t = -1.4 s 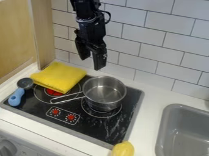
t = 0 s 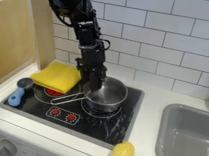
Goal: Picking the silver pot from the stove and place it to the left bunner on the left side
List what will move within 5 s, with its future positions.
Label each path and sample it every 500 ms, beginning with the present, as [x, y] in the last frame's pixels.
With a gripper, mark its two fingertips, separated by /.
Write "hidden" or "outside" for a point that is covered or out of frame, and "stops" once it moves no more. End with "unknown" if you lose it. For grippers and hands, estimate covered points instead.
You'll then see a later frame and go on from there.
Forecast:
silver pot: [104, 95] [101, 87] [97, 79] [94, 71] [81, 66] [68, 66] [63, 69] [60, 71] [58, 72] [56, 72] [55, 72]
black robot gripper: [88, 85]/[96, 91] [84, 79]/[91, 83] [80, 72]/[85, 75] [76, 65]/[80, 67] [63, 61]/[67, 63] [50, 61]/[54, 63] [45, 65]/[49, 67] [40, 63]/[47, 65] [36, 56]/[48, 60] [32, 50]/[49, 55] [30, 46]/[50, 51]

